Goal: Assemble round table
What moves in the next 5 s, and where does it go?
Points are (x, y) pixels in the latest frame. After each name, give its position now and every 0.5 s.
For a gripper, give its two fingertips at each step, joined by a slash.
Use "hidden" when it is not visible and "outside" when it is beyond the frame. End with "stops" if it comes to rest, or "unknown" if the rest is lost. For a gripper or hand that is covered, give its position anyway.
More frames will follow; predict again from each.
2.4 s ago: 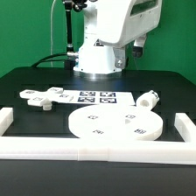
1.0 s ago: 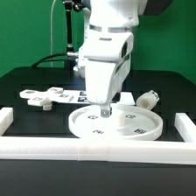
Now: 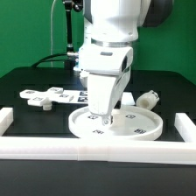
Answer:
white round tabletop: (116, 123) (116, 123) (116, 123) (118, 124) (125, 126) (131, 129) stops
gripper: (108, 124)/(115, 110) (111, 127)/(117, 113) (112, 124)/(117, 115) (114, 124)/(118, 115) (126, 129)/(129, 120) (129, 131)/(132, 121) (126, 122)/(131, 109) (123, 100)/(136, 91) (122, 100)/(137, 92) (113, 97)/(140, 94) (114, 97)/(143, 95)

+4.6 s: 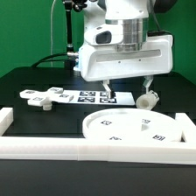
white cylindrical table leg: (148, 100) (148, 100) (148, 100) (148, 100) (148, 100) (148, 100) (148, 100) (147, 100) (147, 100) (148, 90) (151, 78)
gripper: (113, 98)/(141, 94) (115, 97)/(144, 95) (123, 96)/(148, 99) (122, 97)/(147, 99) (126, 93)/(151, 96) (134, 95)/(159, 98) (134, 99)/(159, 102) (135, 102)/(159, 105) (139, 104)/(154, 106) (139, 94)/(155, 95) (143, 78)/(159, 79)

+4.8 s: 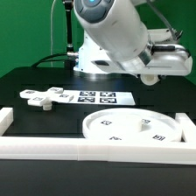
white cylindrical table leg: (151, 76) (152, 81) (152, 73) (145, 83) (135, 85) (134, 88) (132, 92) (128, 92) (132, 93) (134, 97) (132, 100)
gripper: (143, 77)/(160, 77) (143, 83)/(160, 82) (142, 74)/(160, 72) (134, 79)/(154, 76) (125, 76)/(146, 74) (124, 78)/(145, 78) (126, 83)/(147, 83) (117, 82)/(138, 82) (122, 82)/(143, 82) (123, 87)/(144, 87) (123, 91)/(144, 90)

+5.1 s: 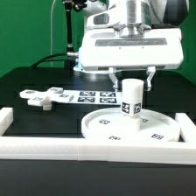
gripper: (122, 91)/(143, 90) (115, 91)/(147, 90) (115, 77)/(149, 76) (118, 85)/(152, 82) (120, 86)/(153, 80) (117, 86)/(150, 82) (114, 89)/(146, 84) (114, 91)/(145, 86) (120, 93)/(142, 89) stops

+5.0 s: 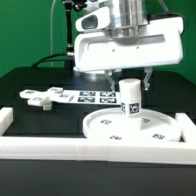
gripper: (120, 92)/(141, 90) (126, 90)/(142, 92) (131, 90)/(141, 92) (129, 90)/(150, 92) (125, 92)/(155, 91) (121, 91)/(154, 87) (121, 91)/(151, 87) (126, 92)/(155, 85) (124, 94)/(151, 86) (130, 99)/(140, 88) (133, 100)/(134, 89)

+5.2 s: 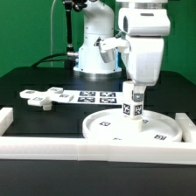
white round tabletop: (133, 130) (133, 130) (131, 130) (129, 130) (129, 130) (130, 130) (132, 129) stops
gripper: (137, 100)/(133, 89) (139, 100)/(126, 90) (135, 98)/(127, 91) (129, 98)/(127, 91) (123, 97)/(135, 92) (124, 96)/(140, 93) (124, 95)/(145, 95) (125, 94)/(145, 96) (129, 93)/(145, 97) (130, 93)/(139, 99) (136, 93)/(138, 99)

